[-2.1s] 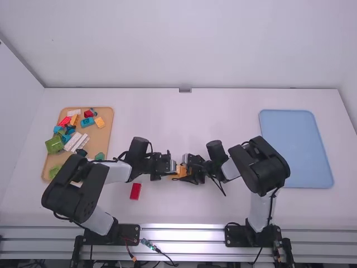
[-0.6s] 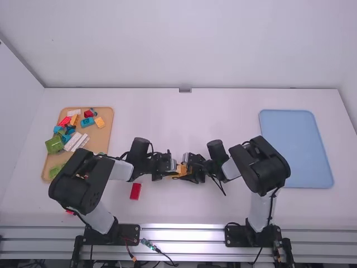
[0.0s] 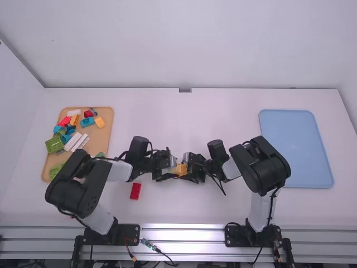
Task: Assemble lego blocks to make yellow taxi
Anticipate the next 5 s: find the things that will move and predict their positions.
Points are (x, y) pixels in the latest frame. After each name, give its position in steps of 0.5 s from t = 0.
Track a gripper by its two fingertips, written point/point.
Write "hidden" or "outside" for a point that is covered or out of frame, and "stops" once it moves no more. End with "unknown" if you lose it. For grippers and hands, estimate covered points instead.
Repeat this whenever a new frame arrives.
robot's left gripper: (177, 159)/(178, 175) (177, 164)/(177, 164) (180, 166)/(180, 166) (179, 170)/(179, 170) (178, 168)/(178, 168) (177, 167)/(177, 167) (157, 132)/(168, 153) (150, 131)/(163, 150) (150, 132)/(163, 151) (149, 132)/(162, 150) (119, 131)/(140, 134)
robot's right gripper: (181, 176)/(182, 164) (181, 176)/(182, 164) (181, 176)/(182, 163) (181, 176)/(182, 164) (181, 176)/(182, 163) (181, 176)/(182, 163) (181, 176)/(182, 163) (182, 180)/(185, 161) (190, 173)/(198, 153) (196, 153)/(212, 137) (208, 135)/(230, 124)

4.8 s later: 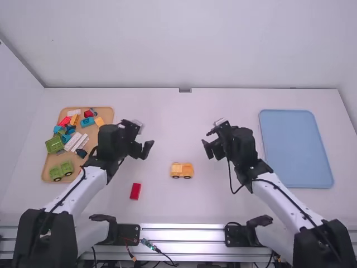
robot's left gripper: (134, 131)/(153, 141) (95, 111)/(116, 105) (89, 115)/(107, 104) (91, 124)/(109, 113) (91, 127)/(104, 118) (98, 126)/(106, 120) (98, 127)/(105, 122) (98, 129)/(105, 124) (98, 129)/(104, 125) (101, 126)/(102, 125) (93, 106)/(98, 104)
robot's right gripper: (203, 140)/(224, 128) (207, 134)/(229, 124) (207, 134)/(229, 124) (207, 133)/(229, 123) (206, 133)/(228, 123) (206, 134)/(228, 123) (206, 134)/(228, 123) (206, 134)/(228, 123) (206, 134)/(228, 123) (206, 133)/(228, 123) (203, 133)/(225, 122)

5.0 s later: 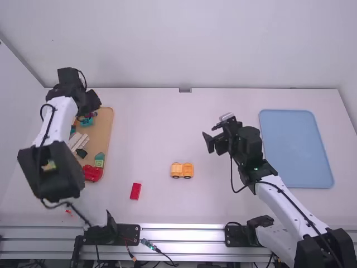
yellow curved brick: hidden (149, 128) (168, 141) (175, 140) (181, 141) (181, 139) (181, 139) (181, 140) (185, 138) (196, 135) (207, 141)
robot's left gripper: (93, 106)/(98, 104) (150, 129)/(153, 133) (170, 141)/(171, 146) (178, 140)/(178, 146) (183, 141)/(183, 147) (183, 140)/(183, 145) (183, 140)/(183, 145) (184, 140)/(184, 145) (183, 133)/(184, 154) (173, 129)/(176, 148) (163, 126)/(171, 139)
robot's right gripper: (203, 133)/(225, 122) (198, 133)/(212, 117) (189, 150)/(188, 131) (185, 150)/(183, 132) (183, 148)/(181, 131) (182, 144)/(181, 134) (179, 143)/(179, 135) (180, 141)/(180, 136) (183, 140)/(183, 135) (195, 127)/(196, 123) (205, 137)/(209, 135)

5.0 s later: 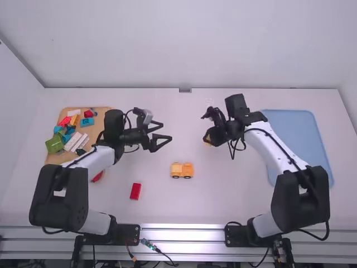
yellow curved brick: (208, 141) hidden (219, 169) (217, 169) (213, 170) stops
robot's left gripper: (163, 124)/(171, 137) (157, 116)/(169, 127) (156, 117)/(169, 128) (156, 118)/(169, 128) (156, 118)/(169, 128) (156, 118)/(169, 128) (156, 118)/(169, 128) (156, 121)/(168, 130) (161, 131)/(168, 147) (172, 146)/(173, 170) (176, 154)/(177, 176)
robot's right gripper: (206, 141)/(210, 138) (210, 157)/(216, 156) (218, 165)/(223, 169) (218, 165)/(219, 171) (215, 167)/(215, 173) (213, 158)/(214, 174) (216, 148)/(221, 168) (221, 144)/(242, 150) (205, 165)/(217, 145) (206, 179)/(212, 156) (210, 177)/(215, 156)

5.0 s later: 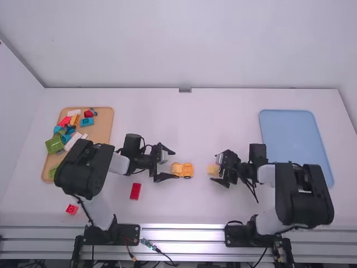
yellow curved brick: (213, 170) (213, 170) (213, 170) (213, 169) (210, 168) (204, 166) (187, 165) stops
robot's left gripper: (176, 154)/(177, 175) (180, 158)/(181, 180) (182, 159)/(183, 179) (182, 158)/(183, 179) (182, 162)/(182, 176) stops
robot's right gripper: (210, 178)/(215, 157) (209, 179)/(211, 160) (210, 175)/(211, 164) (211, 172)/(212, 167) (211, 170)/(211, 164) (202, 169)/(203, 164) (188, 168)/(189, 162) (186, 167)/(186, 162) (186, 171)/(186, 165) (186, 175)/(186, 164) (184, 167)/(184, 158)

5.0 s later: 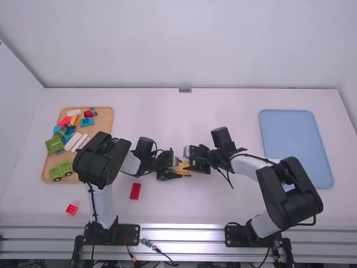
robot's left gripper: (182, 163)/(182, 175) (182, 163)/(182, 175) (182, 163)/(182, 175) (182, 163)/(182, 175) (182, 162)/(182, 175) (182, 162)/(182, 175) (182, 162)/(182, 175) (182, 157)/(183, 173) (178, 158)/(179, 176) (167, 142)/(172, 159) (127, 92)/(146, 106)
robot's right gripper: (184, 167)/(184, 158) (186, 164)/(186, 164) (184, 169)/(184, 169) (181, 168)/(181, 168) (182, 168)/(182, 168) (184, 167)/(184, 167) (190, 151)/(190, 149) (198, 154)/(210, 136) stops

